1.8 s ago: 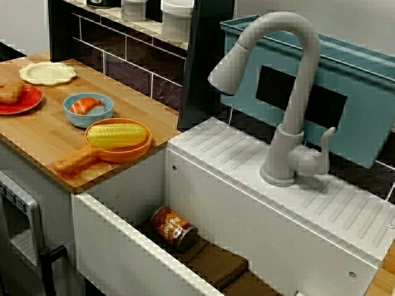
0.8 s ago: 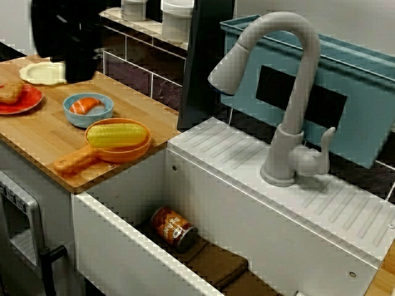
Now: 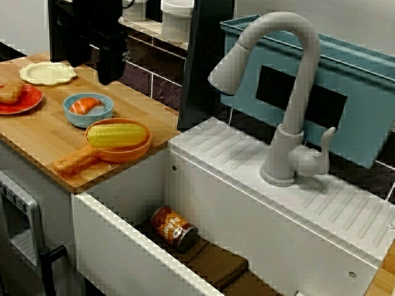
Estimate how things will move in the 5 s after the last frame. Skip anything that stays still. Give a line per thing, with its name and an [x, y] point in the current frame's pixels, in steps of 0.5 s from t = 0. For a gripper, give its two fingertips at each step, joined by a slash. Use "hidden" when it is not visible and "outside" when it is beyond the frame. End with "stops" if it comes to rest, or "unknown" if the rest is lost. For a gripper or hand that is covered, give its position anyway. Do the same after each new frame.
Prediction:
yellow toy corn cob: [117, 136] [117, 136] [117, 136] [117, 136] [117, 136] [117, 136] [117, 136] [117, 136] [115, 135] [113, 134] [106, 129]
black robot gripper: [75, 65]/[106, 83] [77, 67]/[107, 85] [79, 73]/[109, 91] [90, 98]/[119, 117] [89, 107]/[117, 126] [89, 115]/[116, 135] [89, 118]/[116, 137] [91, 120]/[117, 138] [95, 125]/[121, 142] [100, 129]/[123, 145] [96, 125]/[116, 140]

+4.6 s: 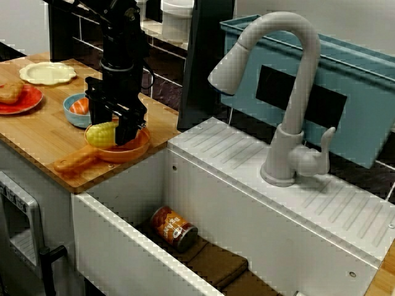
yellow toy corn cob: [112, 134] [105, 128] [82, 97] [68, 74] [64, 62] [60, 58] [55, 59] [76, 86] [82, 93] stops
black robot gripper: [101, 129]/[122, 144] [94, 124]/[114, 139] [70, 92]/[92, 106] [56, 69]/[78, 82] [52, 60]/[74, 70] [48, 57]/[69, 67] [41, 58]/[65, 68] [36, 60]/[64, 71] [37, 64]/[66, 75] [46, 62]/[73, 73] [58, 61]/[83, 72]

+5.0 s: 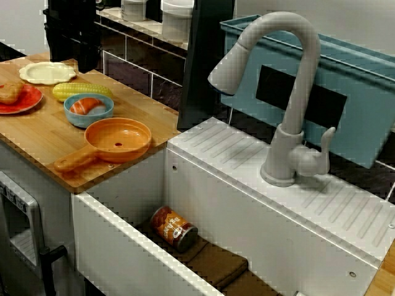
black robot gripper: [58, 61]/[83, 72] [65, 69]/[88, 80] [70, 73]/[94, 86] [70, 78]/[93, 92] [67, 84]/[90, 98] [64, 89]/[87, 104] [64, 89]/[87, 102] [65, 90]/[90, 102] [72, 92]/[96, 104] [75, 94]/[100, 106] [75, 95]/[99, 108]

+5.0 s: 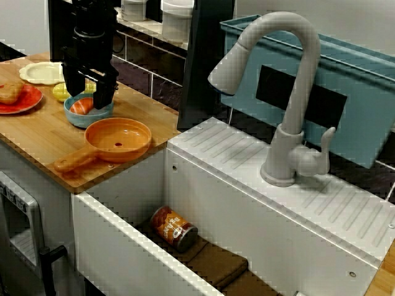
orange and white toy sushi: [88, 109] [88, 109] [88, 109] [86, 108] [85, 99] [84, 91] [89, 86] [92, 82] [93, 89] [95, 100] [100, 116]
black robot gripper: [75, 95]/[99, 108] [73, 97]/[97, 109] [73, 101]/[96, 113] [73, 103]/[93, 114] [73, 93]/[91, 104] [72, 84]/[90, 93] [78, 78]/[96, 87] [79, 74]/[98, 84] [80, 81]/[98, 91] [82, 91]/[100, 102] [84, 103]/[104, 115]

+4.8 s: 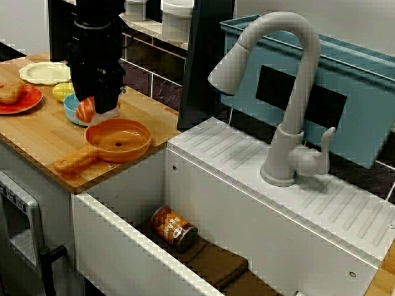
orange and white toy sushi: [98, 110] [104, 126] [109, 137] [111, 140] stops
black robot gripper: [85, 101]/[102, 113] [84, 105]/[106, 119] [82, 106]/[107, 122] [76, 101]/[100, 116] [68, 91]/[92, 106] [61, 86]/[87, 100] [54, 84]/[82, 96] [45, 85]/[80, 92] [44, 88]/[80, 92] [44, 91]/[80, 93] [44, 95]/[81, 93]

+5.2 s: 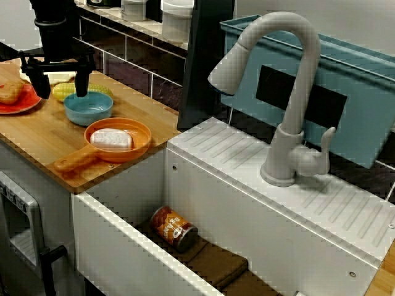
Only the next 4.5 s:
black robot gripper: [45, 98]/[81, 96] [44, 104]/[80, 102] [40, 106]/[77, 104] [45, 95]/[77, 99] [60, 81]/[81, 94] [70, 77]/[83, 94] [72, 75]/[80, 93] [75, 73]/[77, 92] [74, 68]/[76, 86] [73, 63]/[74, 80]

